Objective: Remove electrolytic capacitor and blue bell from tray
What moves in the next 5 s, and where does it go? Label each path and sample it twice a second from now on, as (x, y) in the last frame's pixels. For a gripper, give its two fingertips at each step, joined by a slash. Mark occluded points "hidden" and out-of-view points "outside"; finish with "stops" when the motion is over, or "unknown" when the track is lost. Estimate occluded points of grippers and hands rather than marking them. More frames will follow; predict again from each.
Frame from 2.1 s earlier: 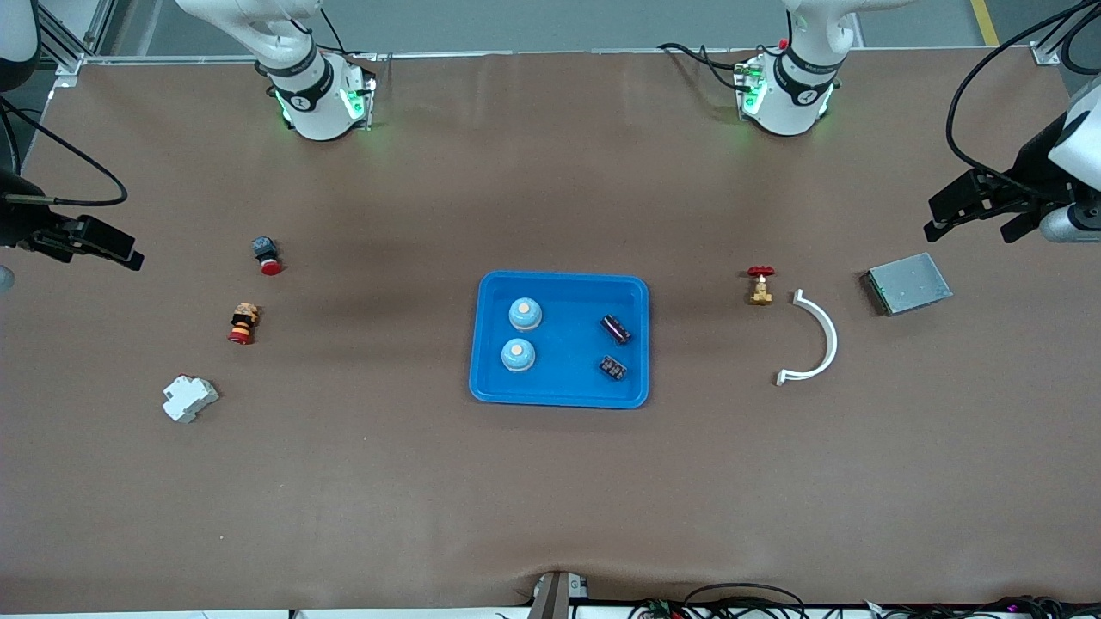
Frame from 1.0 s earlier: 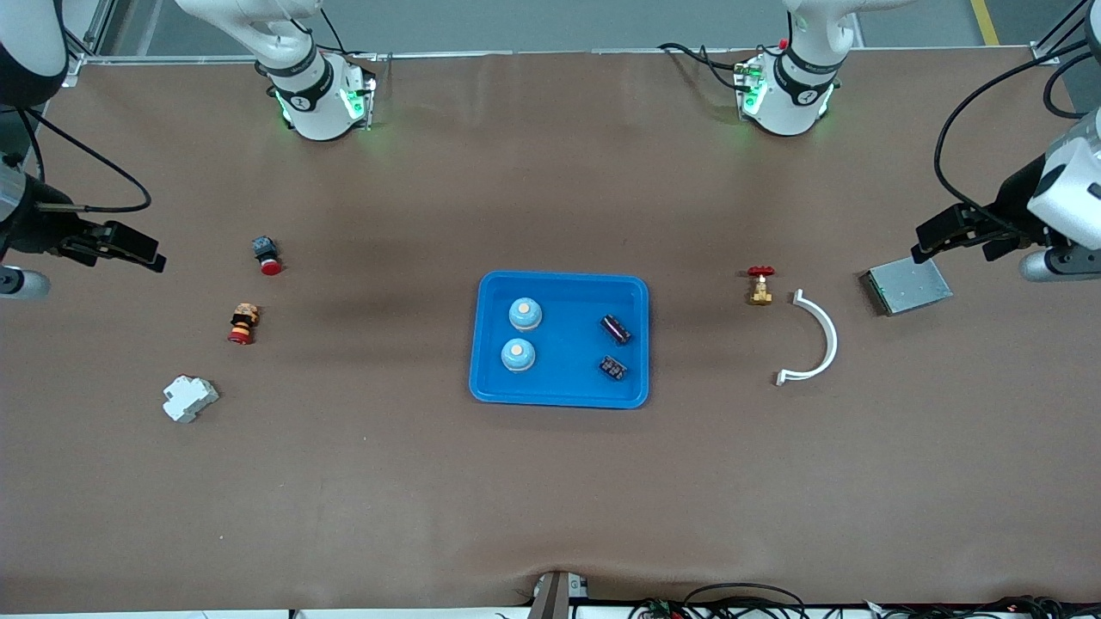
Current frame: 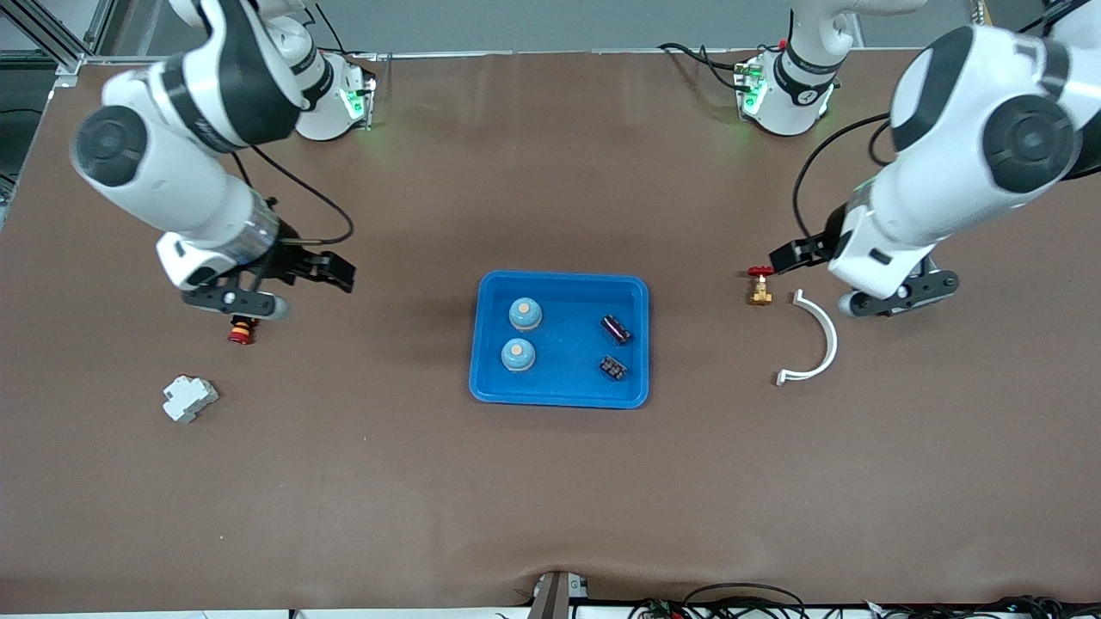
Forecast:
blue bell: (525, 313) (525, 313) (525, 313) (525, 313) (525, 313) (525, 313) (525, 313) (526, 314) (532, 318) (465, 332) (397, 330)
robot's left gripper: (782, 268)/(840, 253) (739, 304)/(789, 277) (688, 332)/(725, 294) (631, 343)/(664, 306) (605, 356)/(633, 318) (599, 353)/(626, 317) (602, 353)/(628, 317) (599, 354)/(625, 319) (599, 353)/(625, 318) (596, 346)/(621, 312) (601, 344)/(617, 322)
robot's right gripper: (293, 279)/(346, 286) (387, 301)/(436, 310) (440, 316)/(486, 324) (472, 313)/(517, 320) (495, 311)/(538, 319) (500, 308)/(543, 317) (502, 310)/(543, 317) (515, 313)/(543, 319) (512, 315)/(542, 322) (446, 326)/(480, 332) (386, 325)/(419, 327)

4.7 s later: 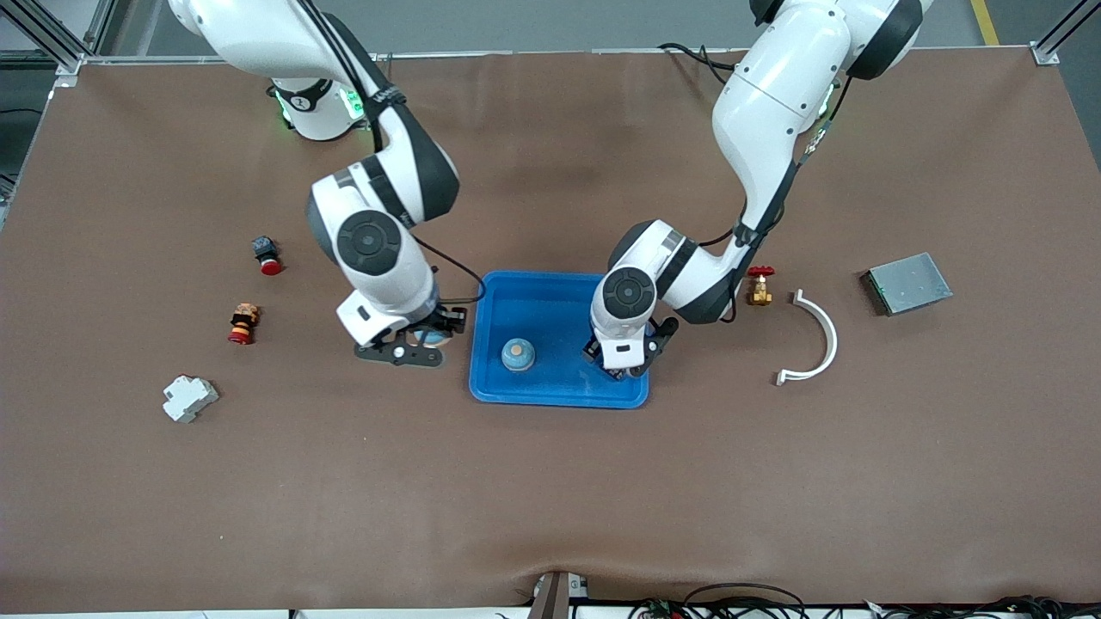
blue bell: (430, 334) (373, 328) (343, 322) (337, 322) (341, 323) (346, 325) (350, 326) (352, 327) (353, 327) hidden hidden
robot's left gripper: (597, 347)/(623, 313) (604, 341)/(614, 328) (606, 345)/(616, 332) (634, 336)/(646, 322) (721, 324)/(737, 313) (835, 319)/(854, 312) (876, 351)/(896, 347) (865, 372)/(884, 369) (863, 372)/(881, 370) (870, 367)/(888, 365) (869, 364)/(887, 362)
robot's right gripper: (416, 327)/(450, 331) (358, 324)/(392, 325) (323, 322)/(356, 322) (319, 322)/(351, 323) (323, 324)/(353, 325) (330, 323)/(359, 325) (334, 325)/(362, 328) (337, 326)/(365, 329) (336, 327)/(368, 330) (361, 323)/(406, 332) (462, 329)/(505, 344)

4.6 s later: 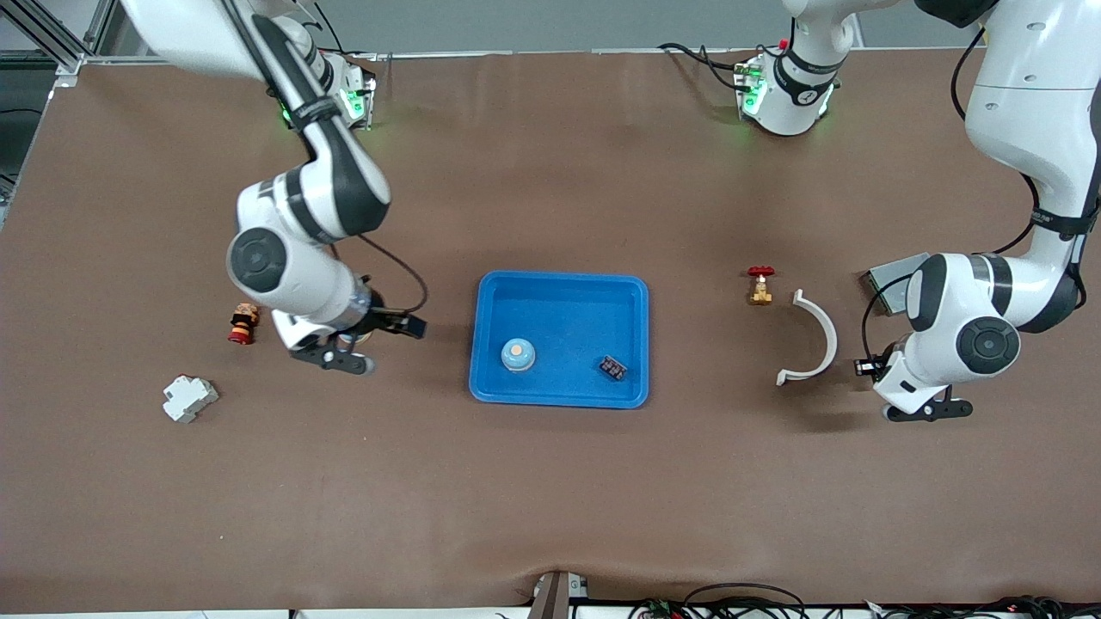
blue bell: (518, 354) (518, 354) (518, 354) (518, 354) (518, 354) (518, 354) (517, 353) (515, 350) (488, 359) (423, 381) (354, 396)
robot's left gripper: (870, 367)/(888, 365) (869, 364)/(887, 362) (868, 363)/(885, 361) (863, 363)/(890, 359) (868, 364)/(916, 357) (864, 353)/(916, 340) (796, 360)/(844, 334) (712, 378)/(751, 343) (656, 397)/(687, 357) (627, 405)/(651, 363) (617, 415)/(637, 374)
robot's right gripper: (376, 322)/(422, 332) (465, 333)/(508, 349) (483, 336)/(524, 353) (496, 338)/(537, 356) (499, 340)/(539, 358) (501, 340)/(541, 357) (507, 346)/(534, 357) (501, 344)/(527, 356) (483, 337)/(510, 350) (401, 371)/(433, 376) (333, 391)/(364, 389)

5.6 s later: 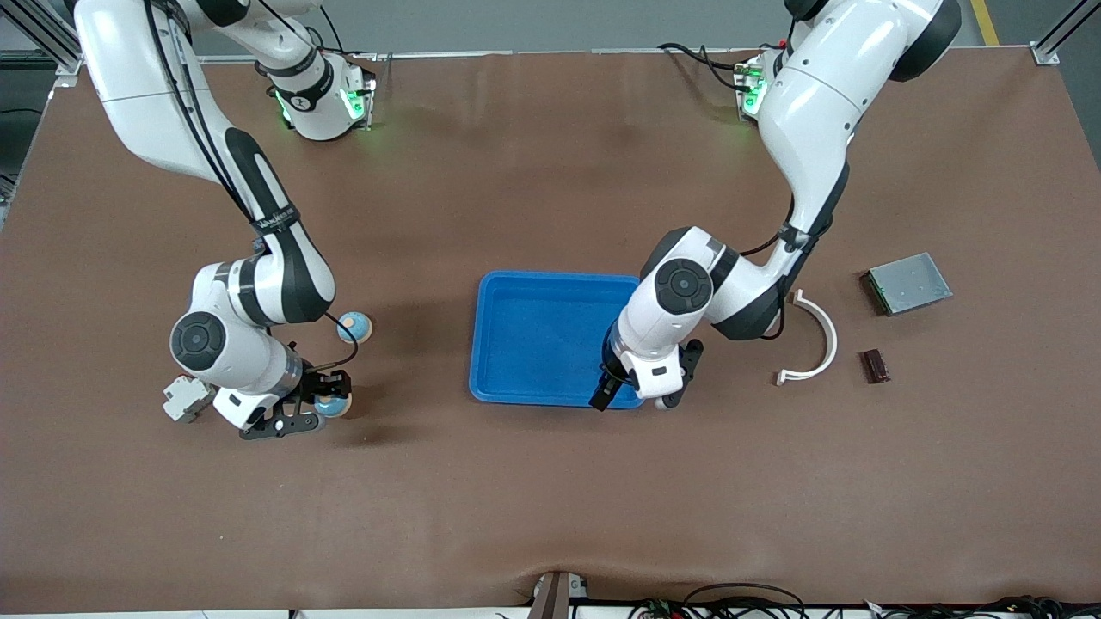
robot's left gripper: (600, 399)/(621, 359) (605, 392)/(626, 353) (605, 388)/(625, 350) (605, 387)/(626, 350) (609, 387)/(630, 350) (604, 384)/(626, 348) (604, 382)/(624, 349) (610, 375)/(618, 360) (614, 376)/(622, 363) (645, 370)/(654, 356) (717, 344)/(732, 333)
robot's right gripper: (313, 399)/(343, 394) (311, 400)/(340, 395) (308, 400)/(337, 395) (312, 401)/(341, 395) (313, 401)/(342, 395) (311, 401)/(344, 395) (297, 398)/(343, 390) (260, 405)/(309, 396) (197, 404)/(250, 398) (158, 397)/(214, 393) (147, 386)/(203, 383)

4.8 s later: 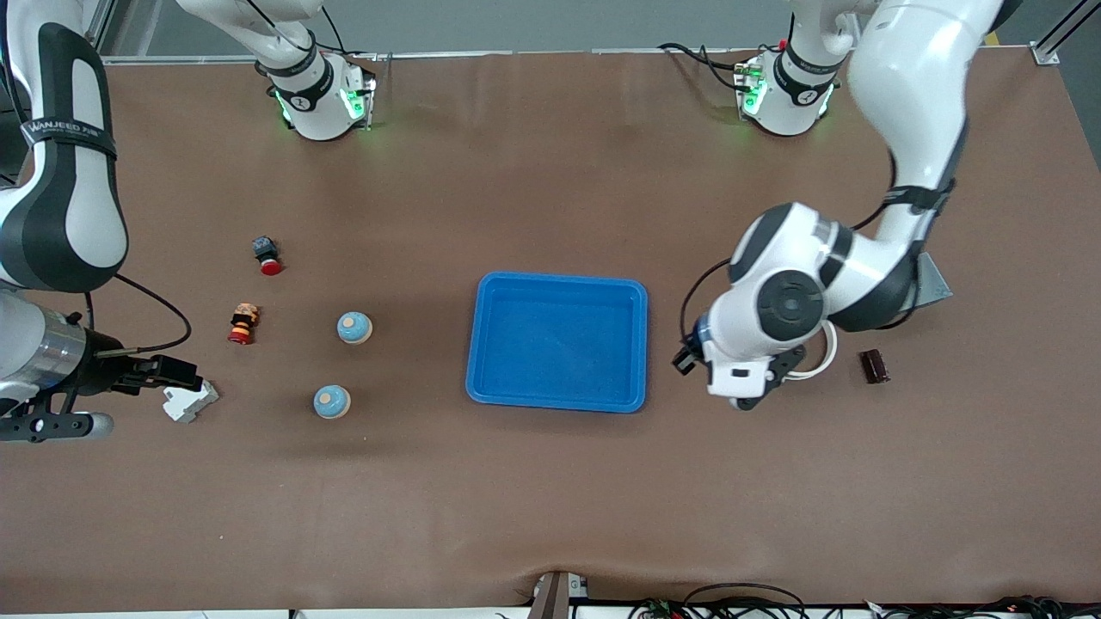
robot's left gripper: (685, 353)/(698, 340) (752, 335)/(769, 327) (788, 340)/(805, 335) (780, 339)/(797, 337) (786, 336)/(802, 335) (777, 334)/(794, 333) (774, 334)/(790, 332) (771, 336)/(793, 334) (767, 342)/(813, 337) (801, 349)/(849, 342) (844, 341)/(897, 339)
robot's right gripper: (141, 389)/(198, 386) (151, 384)/(207, 382) (138, 375)/(199, 373) (98, 361)/(162, 361) (82, 347)/(149, 347) (71, 299)/(140, 299) (88, 284)/(156, 283) (80, 270)/(149, 270) (89, 268)/(157, 268) stops

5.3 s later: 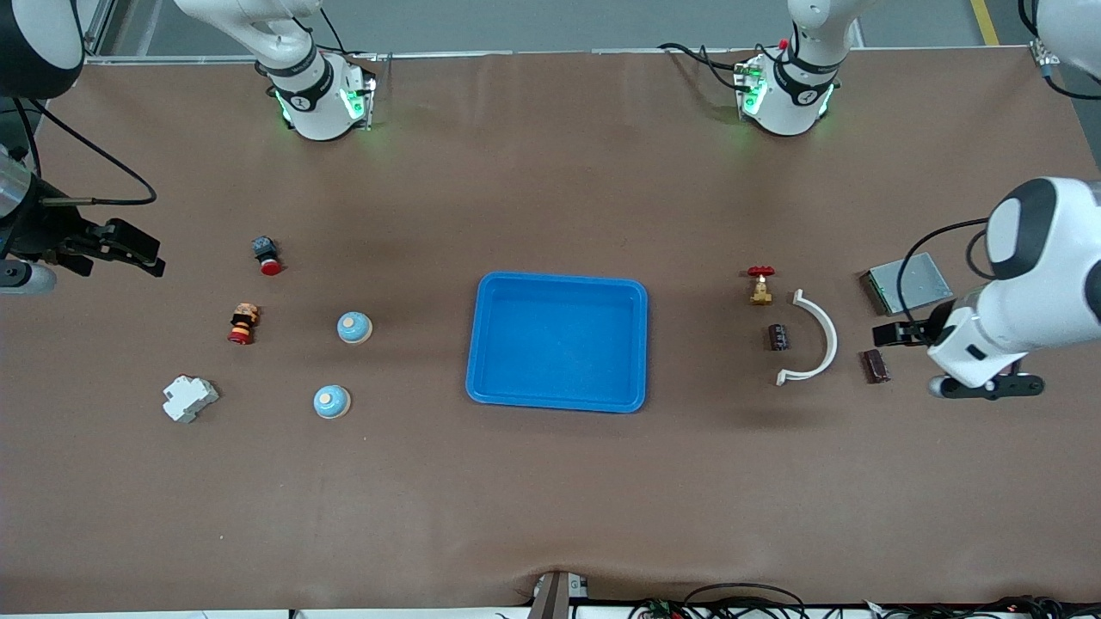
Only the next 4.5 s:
robot's left gripper: (881, 340)/(937, 336) (927, 327)/(990, 320) (949, 320)/(1015, 311) (931, 321)/(998, 313) (928, 322)/(994, 311) (921, 318)/(987, 307) (923, 321)/(988, 312) (931, 305)/(1002, 301) (937, 278)/(1007, 273) (914, 259)/(982, 255)
robot's right gripper: (93, 270)/(160, 271) (91, 271)/(157, 272) (94, 271)/(160, 272) (94, 271)/(160, 272) (90, 270)/(157, 271) (88, 273)/(155, 274) (85, 275)/(153, 275) (73, 268)/(142, 268) stops

